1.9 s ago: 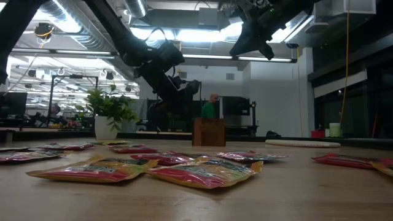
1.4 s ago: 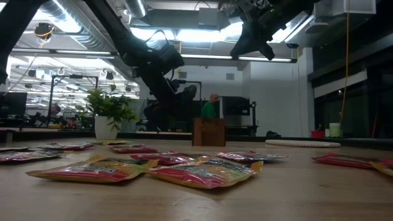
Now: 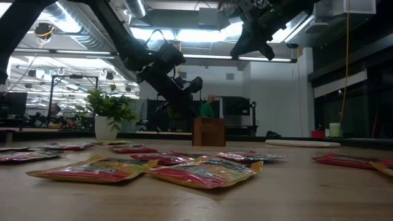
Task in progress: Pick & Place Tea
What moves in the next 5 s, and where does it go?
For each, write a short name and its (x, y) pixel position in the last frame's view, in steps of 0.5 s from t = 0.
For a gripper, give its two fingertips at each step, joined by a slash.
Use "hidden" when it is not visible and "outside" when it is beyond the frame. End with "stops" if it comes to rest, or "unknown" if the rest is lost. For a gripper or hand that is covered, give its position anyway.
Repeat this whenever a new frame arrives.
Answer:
robot's left gripper: (197, 115)/(197, 115) (201, 110)/(201, 110) (189, 120)/(189, 120) (190, 126)/(190, 126) (196, 120)/(196, 120) (199, 117)/(199, 117) (202, 113)/(202, 113) (197, 111)/(197, 111) (194, 120)/(194, 120) (198, 117)/(198, 117) (203, 110)/(203, 110)

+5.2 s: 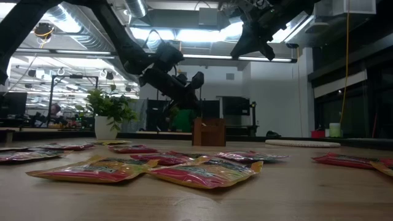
robot's left gripper: (203, 110)/(204, 110) (199, 109)/(199, 109) (189, 124)/(189, 124) (197, 122)/(197, 122) (205, 118)/(205, 118) (207, 125)/(207, 125) (209, 114)/(209, 114) (198, 84)/(198, 84) (176, 66)/(177, 66) (153, 73)/(156, 70) (141, 83)/(146, 73)

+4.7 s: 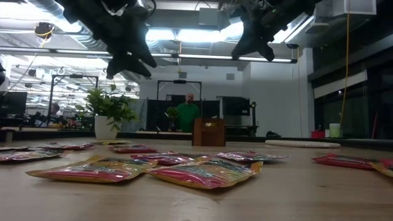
robot's left gripper: (150, 76)/(155, 67) (140, 83)/(144, 74) (127, 69)/(131, 61) (114, 62)/(119, 56) (97, 75)/(101, 71) (97, 88)/(100, 86) (97, 88)/(100, 86) (97, 88)/(100, 87) (96, 88)/(100, 87) (98, 87)/(100, 87) (98, 113)/(98, 113)
robot's right gripper: (232, 57)/(233, 57) (217, 51)/(217, 52) (204, 43)/(204, 44) (181, 32)/(181, 32) (170, 40)/(170, 40) (159, 39)/(159, 39) (151, 21)/(151, 21) (147, 55)/(147, 55) (141, 103)/(141, 103) (135, 126)/(135, 126) (140, 129)/(140, 129)

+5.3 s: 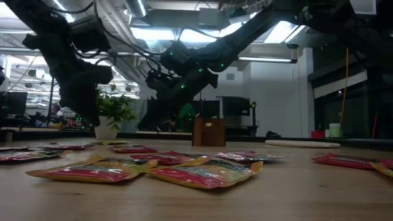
yellow tea bag: (111, 142) (111, 142) (116, 142) (118, 142) (117, 142) (119, 142) (122, 142) (124, 142) (126, 142) (133, 142) (139, 140)
wooden tea box: (209, 132) (209, 132) (209, 132) (209, 132) (209, 132) (209, 132) (209, 132) (212, 132) (216, 133) stops
robot's left gripper: (98, 126)/(98, 126) (89, 139)/(89, 139) (94, 149)/(94, 149) (97, 135)/(97, 135) (94, 136)/(94, 136) (97, 147)/(97, 147) (98, 147)/(98, 147) (103, 146)/(103, 146) (105, 146)/(105, 146) (115, 143)/(115, 143) (119, 144)/(119, 144)
robot's right gripper: (140, 128)/(140, 128) (141, 128)/(141, 128) (141, 128)/(141, 128) (140, 126)/(141, 127) (139, 125)/(139, 125) (139, 125)/(139, 125) (142, 121)/(144, 123) (146, 124)/(155, 135) (146, 133)/(156, 144) (143, 132)/(154, 144) (146, 135)/(153, 143)

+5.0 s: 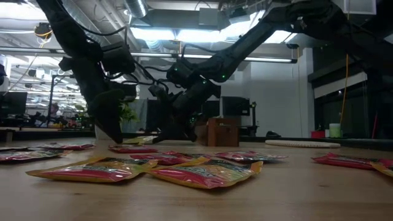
yellow tea bag: (139, 140) (134, 138) (147, 95) (158, 55) hidden hidden hidden hidden hidden hidden (190, 9)
robot's left gripper: (119, 144)/(119, 144) (121, 130)/(121, 130) (132, 77)/(132, 77) (139, 50)/(139, 49) (141, 37)/(144, 27) outside outside outside outside outside (186, 12)/(186, 12)
robot's right gripper: (146, 135)/(153, 143) (146, 133)/(146, 134) (152, 86)/(152, 86) (167, 49)/(167, 49) (170, 15)/(170, 15) outside outside outside outside outside outside

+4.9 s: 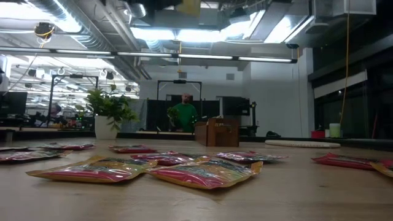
yellow tea bag: (189, 4) (196, 30) (203, 56) (201, 71) (195, 81) (196, 104) (200, 117) (201, 121) (201, 123) stops
robot's left gripper: (183, 3)/(183, 3) (199, 37)/(199, 37) (200, 52)/(200, 52) (198, 68)/(198, 68) (193, 79)/(193, 79) (194, 101)/(194, 101) (196, 113)/(195, 113) (198, 115)/(197, 115) (198, 114)/(197, 115) (201, 112)/(197, 115) (194, 106)/(192, 108)

